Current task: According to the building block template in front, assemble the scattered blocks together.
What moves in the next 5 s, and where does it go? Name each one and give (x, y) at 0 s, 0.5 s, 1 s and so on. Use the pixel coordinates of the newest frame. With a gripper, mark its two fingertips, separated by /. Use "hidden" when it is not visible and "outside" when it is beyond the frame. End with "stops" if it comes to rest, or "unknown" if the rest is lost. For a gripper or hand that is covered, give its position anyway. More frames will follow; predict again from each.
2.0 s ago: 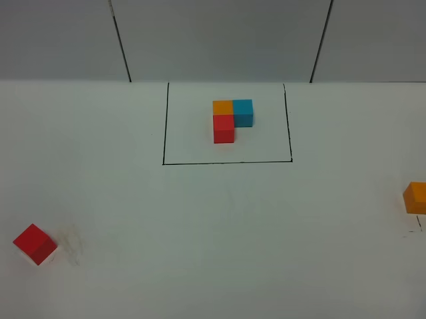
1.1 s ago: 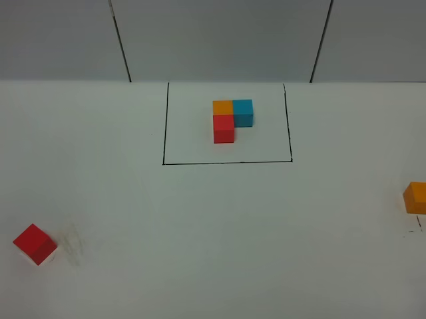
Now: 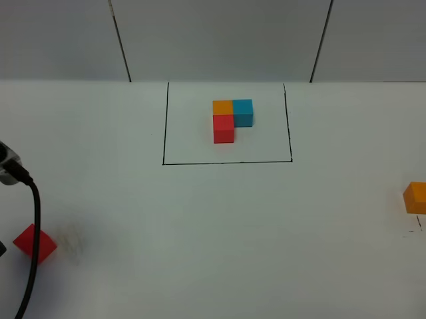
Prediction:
red block: (35, 244) (35, 244) (35, 244) (35, 244) (35, 244) (36, 244) (40, 242) (64, 228) (188, 207) (237, 226) (234, 233)
left gripper: outside outside outside (40, 250)/(12, 224) (46, 252)/(19, 227) (47, 253)/(21, 228) (48, 253)/(29, 229) (59, 238)/(56, 218) (180, 217)/(184, 197) (229, 237)/(235, 216) (229, 243)/(234, 220)

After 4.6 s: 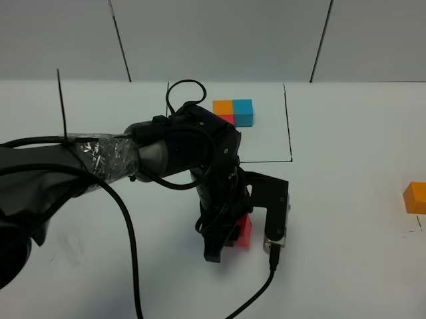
red block: (238, 230) (234, 233) (229, 236) stops
left gripper: (231, 241)/(236, 219) (229, 244)/(234, 220) (227, 247)/(231, 221) (123, 182)/(121, 158) (8, 110)/(0, 90) outside outside outside outside outside outside

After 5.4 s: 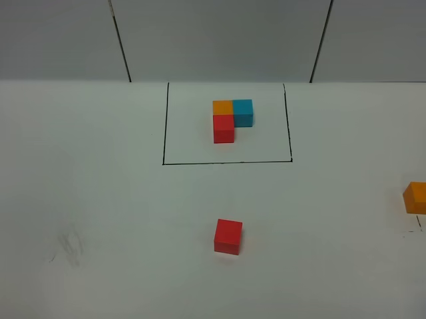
orange block: (417, 197) (417, 197) (417, 197) (417, 197) (417, 197) (417, 197) (418, 184) (415, 157) (341, 158) (284, 170) (262, 181)
right gripper: outside outside outside (408, 190)/(425, 190) (402, 193)/(425, 193) (395, 201)/(425, 201) (399, 188)/(425, 188) (403, 157)/(425, 157) (326, 156)/(356, 157) (268, 167)/(300, 169) (247, 179)/(277, 181)

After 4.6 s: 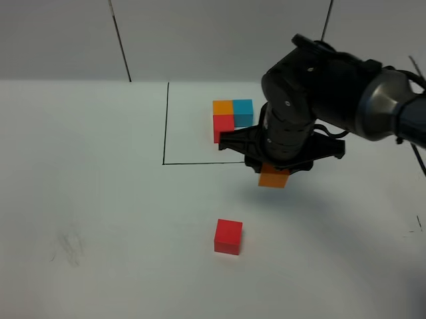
orange block: (274, 171) (258, 183) (243, 195) (234, 205) (235, 210) (233, 217) (232, 217) (230, 218) stops
right gripper: (259, 169)/(290, 171) (244, 181)/(274, 184) (228, 194)/(257, 196) (220, 203)/(249, 206) (221, 208)/(250, 211) (219, 215)/(248, 218) (218, 217)/(247, 219) (216, 218)/(245, 220) (211, 204)/(253, 201) (206, 190)/(261, 182) outside

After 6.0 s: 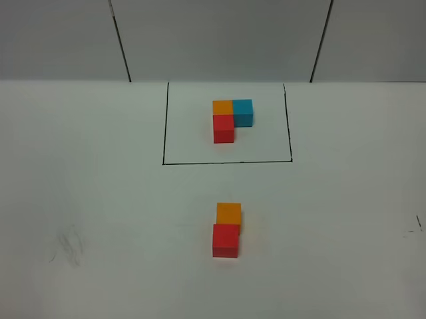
right gripper: outside outside outside outside outside outside outside (423, 297)/(425, 272) outside outside (398, 248)/(401, 225)

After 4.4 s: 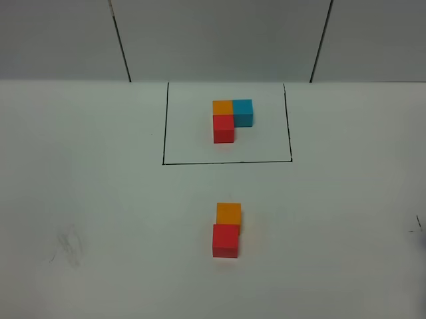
blue block: hidden (396, 236) (325, 217) (288, 204) (270, 208) (268, 209) (262, 213) (257, 218) (254, 218) (250, 217) (249, 217)
right gripper: outside (403, 250)/(407, 227) (334, 229)/(329, 207) (296, 214)/(292, 194) (277, 219)/(273, 198) (272, 219)/(271, 199) (266, 223)/(265, 203) (260, 227)/(259, 207) (259, 227)/(258, 207) (253, 227)/(252, 207) (252, 233)/(250, 202)

